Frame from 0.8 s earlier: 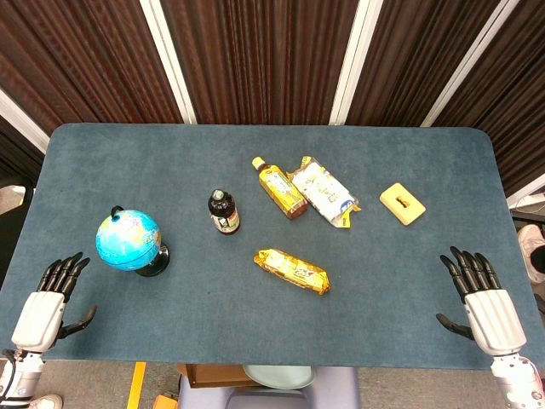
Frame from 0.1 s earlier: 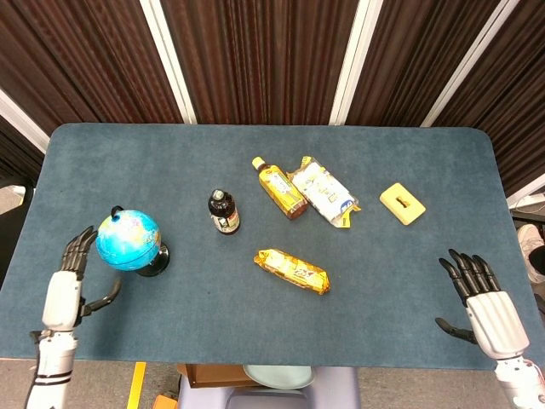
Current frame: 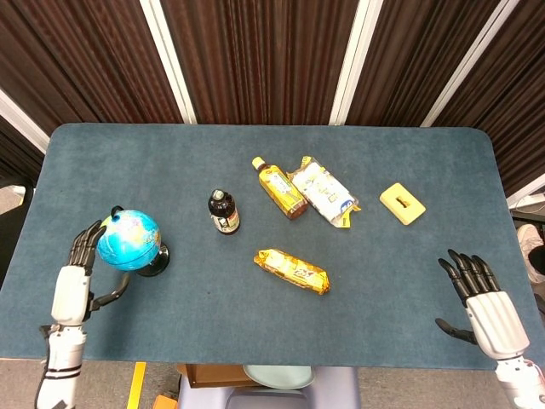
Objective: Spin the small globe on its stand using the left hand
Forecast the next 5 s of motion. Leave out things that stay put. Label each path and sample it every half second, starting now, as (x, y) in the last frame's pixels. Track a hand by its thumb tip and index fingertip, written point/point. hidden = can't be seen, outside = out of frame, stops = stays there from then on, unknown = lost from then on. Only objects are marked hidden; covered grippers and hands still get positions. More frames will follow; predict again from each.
left robot hand: (128, 274)/(106, 226) (139, 259)/(118, 213) (135, 255)/(116, 209) (129, 254)/(105, 210) (113, 254)/(86, 211) (105, 252)/(78, 209) (102, 247)/(74, 205) (92, 245)/(60, 204) (133, 250)/(108, 205) (143, 252)/(121, 208) (130, 253)/(102, 209)

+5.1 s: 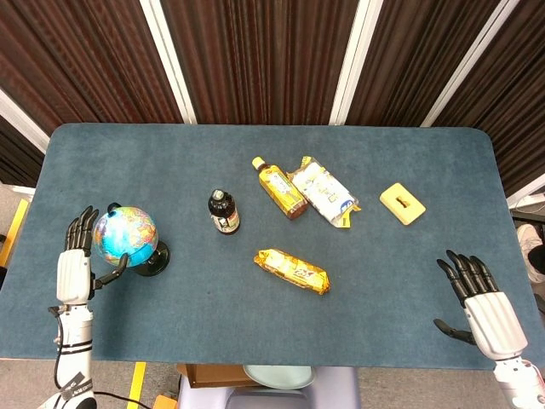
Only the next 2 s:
left robot hand: (127, 253)/(99, 210) (111, 255)/(81, 212) (105, 252)/(75, 210) (94, 248)/(62, 207) (63, 251)/(24, 212)

